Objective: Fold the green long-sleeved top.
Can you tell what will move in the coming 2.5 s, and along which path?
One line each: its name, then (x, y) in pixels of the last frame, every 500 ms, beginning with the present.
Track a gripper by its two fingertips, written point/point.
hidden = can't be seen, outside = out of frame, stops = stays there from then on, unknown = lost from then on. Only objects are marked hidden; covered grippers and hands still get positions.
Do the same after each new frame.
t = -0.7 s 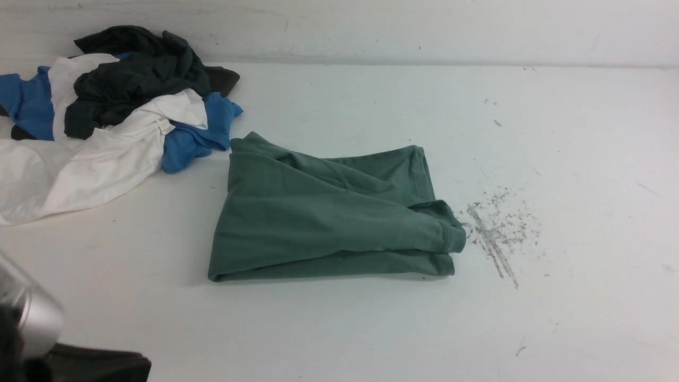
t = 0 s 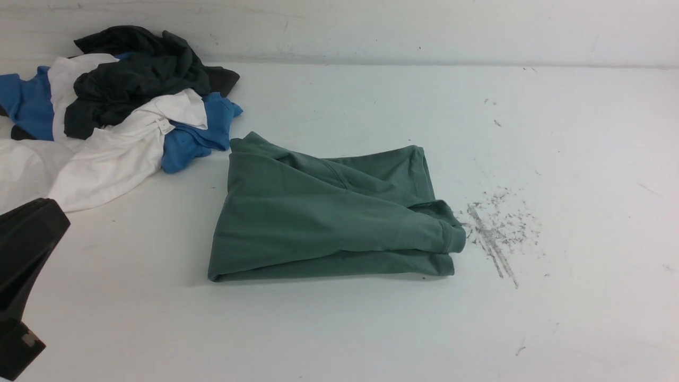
robot's left gripper: (62, 212)/(62, 212) (73, 241)/(73, 241) (13, 365)/(13, 365) (8, 381)/(8, 381) stops

